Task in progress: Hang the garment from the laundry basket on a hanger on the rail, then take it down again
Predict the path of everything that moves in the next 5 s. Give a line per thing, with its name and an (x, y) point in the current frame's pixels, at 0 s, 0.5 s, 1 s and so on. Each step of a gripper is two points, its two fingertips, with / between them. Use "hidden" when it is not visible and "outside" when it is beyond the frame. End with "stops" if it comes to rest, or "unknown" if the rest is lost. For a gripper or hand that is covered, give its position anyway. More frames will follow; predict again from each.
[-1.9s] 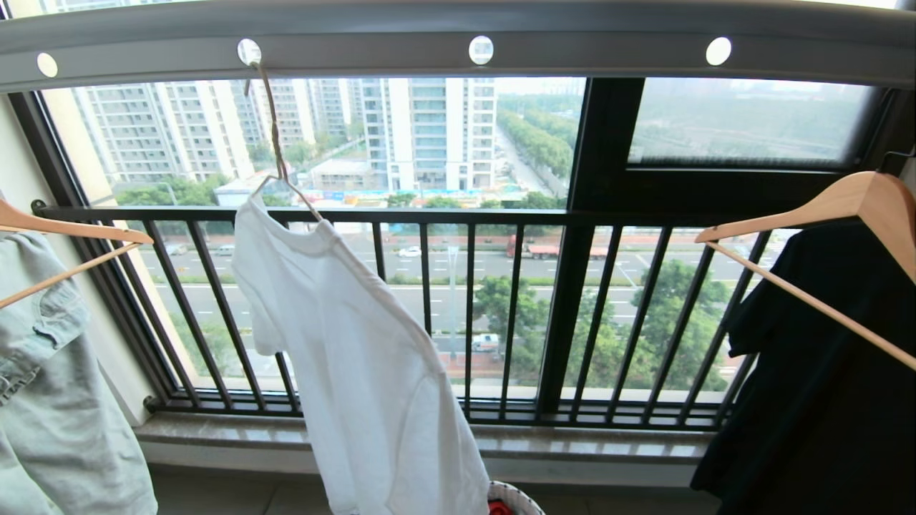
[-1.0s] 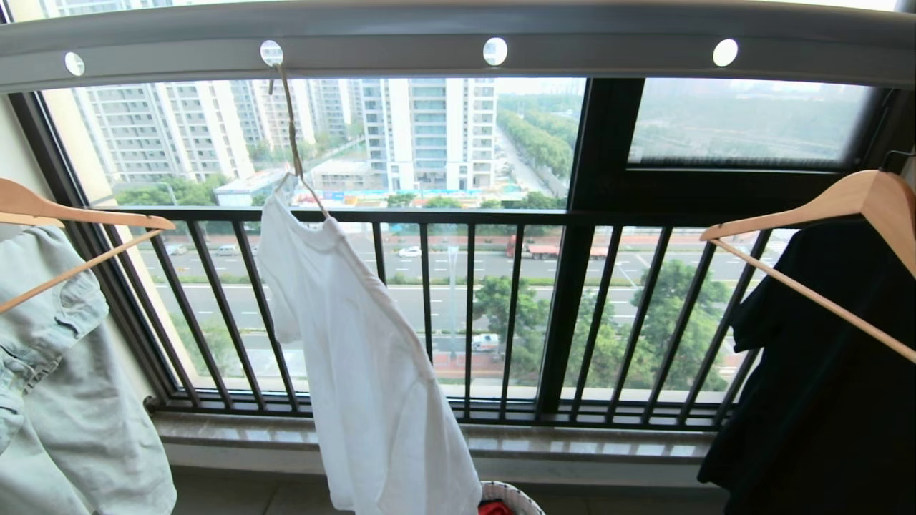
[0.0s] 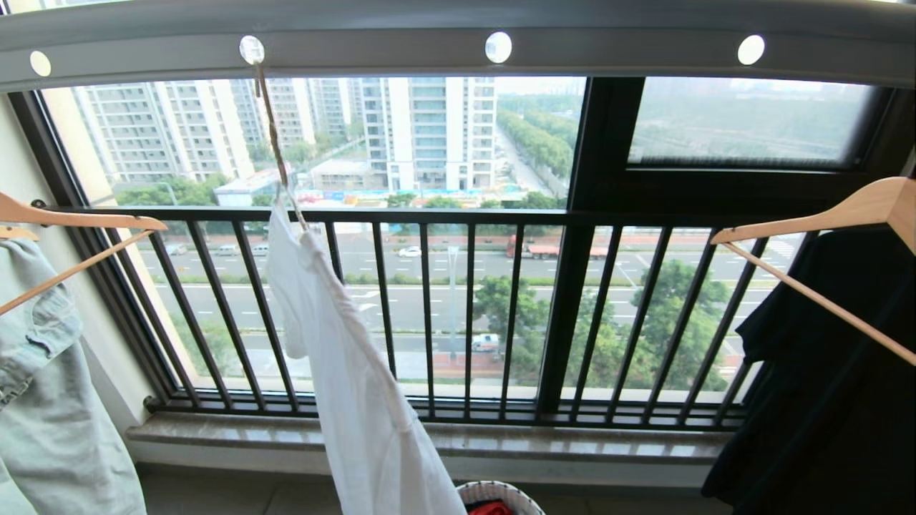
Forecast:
white printed T-shirt: (358, 379) (340, 382) (339, 383) (355, 382) (357, 382) (342, 381) (323, 376) (317, 376) (323, 374) (333, 372) (337, 373)
white wire hanger: (306, 235) (293, 236) (298, 233) (311, 230) (315, 229) (307, 231) (292, 233) (288, 233) (294, 230) (305, 227) (308, 228)
robot's left gripper: outside outside outside outside outside outside (59, 247)/(62, 248) (210, 238)/(221, 237) (170, 213)/(238, 203) (189, 192)/(277, 170) (233, 194)/(326, 177)

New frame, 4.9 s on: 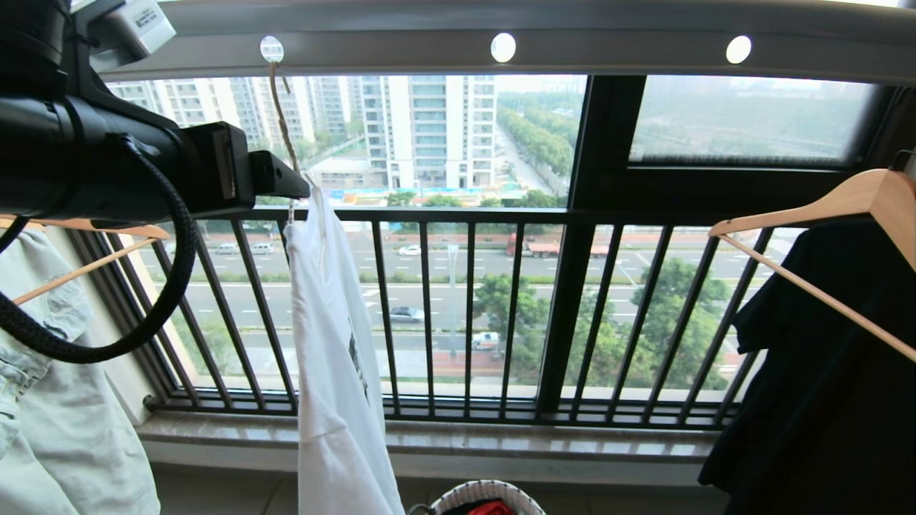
white printed T-shirt: (341, 372) (328, 377) (308, 380) (287, 379) (270, 381) (235, 368) (211, 357) (204, 398) (292, 412) (355, 423) (405, 435)
white wire hanger: (311, 227) (300, 231) (285, 233) (275, 232) (250, 226) (216, 203) (183, 187) (179, 250) (272, 297) (344, 318) (404, 330)
robot's left gripper: (216, 202)/(310, 185) (242, 195)/(337, 182) (267, 186)/(319, 179) (286, 182)/(291, 181) (258, 182)/(263, 182) (230, 149)/(235, 148) (195, 112)/(201, 111) (195, 186)/(200, 185) (276, 261)/(280, 261) (363, 276)/(367, 276) (408, 307)/(412, 308)

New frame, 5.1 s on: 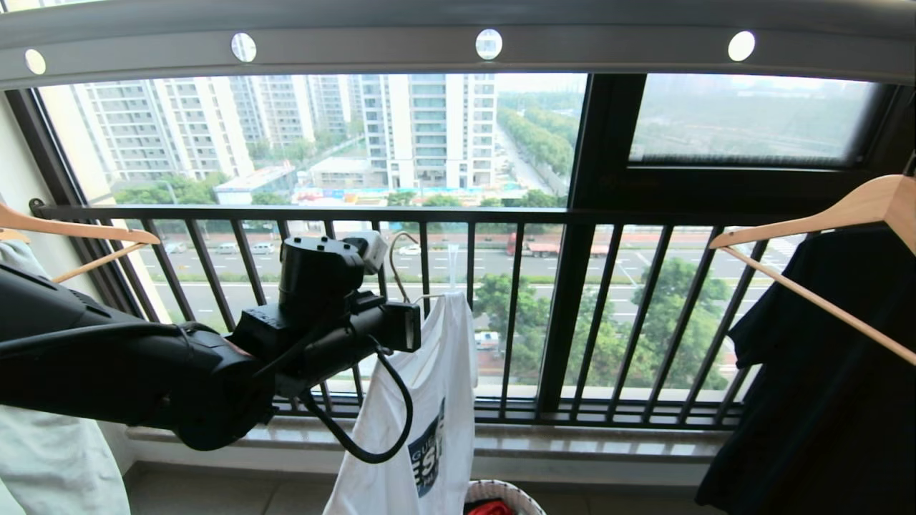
white printed T-shirt: (412, 436) (437, 443) (438, 439) (440, 435) (442, 430) (439, 418) (437, 410) (440, 407) (448, 409) stops
white wire hanger: (412, 332) (435, 357) (435, 351) (435, 344) (436, 338) (434, 323) (432, 313) (433, 307) stops
robot's left gripper: (413, 305)/(416, 305) (440, 337)/(443, 337) (441, 333)/(444, 333) (440, 323)/(443, 323) (441, 317)/(444, 317) (436, 302)/(439, 302) (435, 293)/(438, 293) (434, 283)/(437, 283) (442, 286)/(446, 285) stops
robot's right gripper: outside outside outside outside outside (622, 234)/(623, 234) (540, 278)/(541, 278) (478, 354)/(497, 344) (462, 326)/(509, 316) (463, 313)/(518, 308) (475, 298)/(529, 296)

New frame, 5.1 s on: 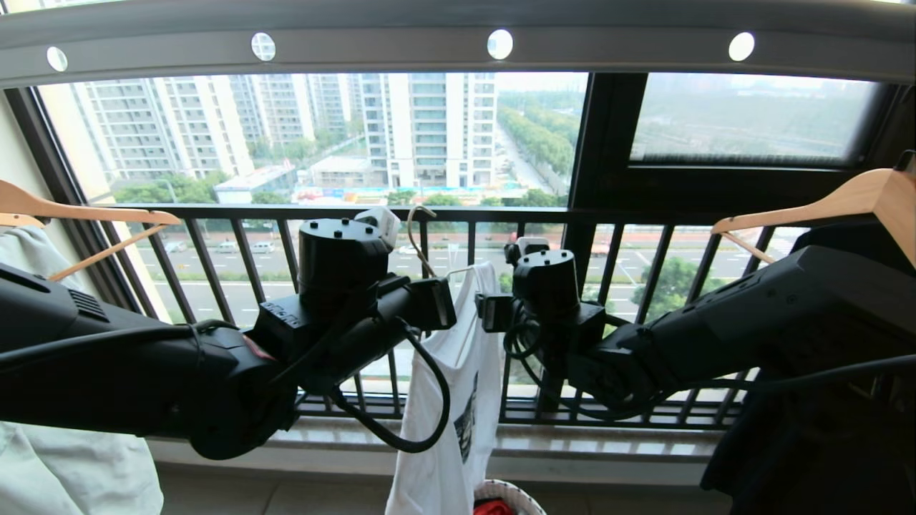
white printed T-shirt: (449, 406) (455, 410) (465, 412) (475, 414) (489, 409) (498, 412) (486, 453) (473, 494) (471, 503) stops
white wire hanger: (438, 302) (443, 305) (450, 312) (457, 320) (464, 320) (467, 317) (457, 314) (446, 311) (442, 325) (438, 342) (424, 370)
robot's left gripper: (444, 282)/(447, 282) (447, 284)/(450, 283) (450, 295)/(454, 294) (457, 301)/(460, 301) (460, 303)/(463, 302) (458, 300)/(461, 300) (454, 296)/(458, 296) (435, 285)/(438, 284) (429, 279)/(431, 278) (436, 312)/(439, 312) (435, 337)/(438, 337)
robot's right gripper: (479, 297)/(527, 295) (507, 293)/(509, 293) (524, 278)/(525, 278) (542, 276)/(543, 276) (554, 272)/(555, 272) (564, 268)/(565, 268) (526, 296)/(527, 296) (516, 299)/(517, 299) (526, 300)/(527, 300) (532, 303)/(533, 303) (533, 303)/(534, 303)

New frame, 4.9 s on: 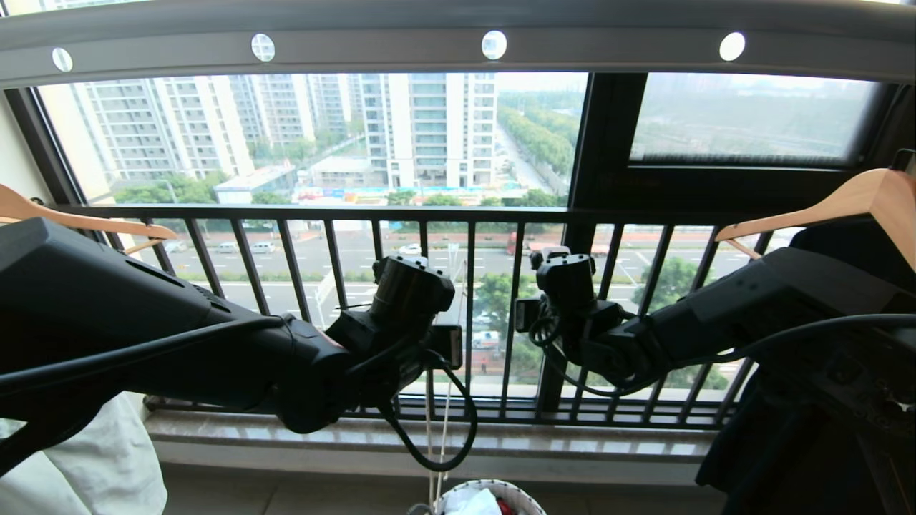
white wire hanger: (432, 365) (372, 401) (270, 407) (141, 363) (83, 303) (96, 274) (163, 277) (205, 275) (230, 269) (257, 266) (280, 268)
robot's left gripper: (436, 331)/(439, 331) (405, 366)/(408, 367) (280, 388)/(284, 389) (123, 333)/(128, 332) (52, 251)/(58, 250) (90, 220)/(95, 219) (124, 214)/(129, 213) (200, 217)/(205, 217) (201, 207)/(206, 206) (253, 207)/(258, 206) (278, 211)/(282, 211)
robot's right gripper: (533, 303)/(534, 303) (535, 299)/(536, 299) (536, 299)/(537, 299) (533, 303)/(534, 303) (531, 311)/(532, 311) (533, 315)/(534, 315) (530, 320)/(531, 320) stops

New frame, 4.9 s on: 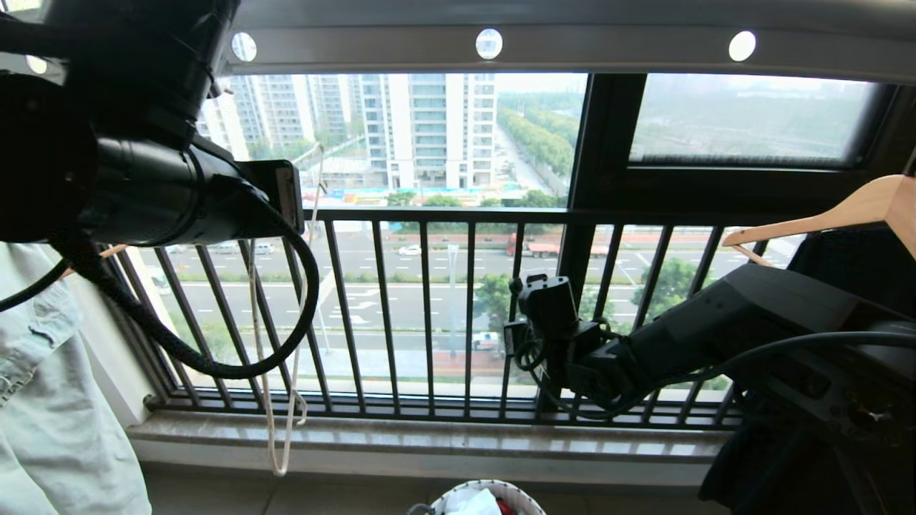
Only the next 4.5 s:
white wire hanger: (279, 272) (282, 257) (284, 245) (292, 239) (307, 234) (315, 225) (316, 217) (316, 224) (314, 248) (313, 271)
robot's left gripper: (268, 211)/(273, 211) (278, 199)/(283, 199) (267, 186)/(272, 186) (288, 183)/(292, 182) (288, 179)/(293, 178) (299, 179)/(303, 178) (301, 168)/(305, 167) (308, 173)/(312, 172) (316, 193)/(320, 192) (311, 222)/(315, 221)

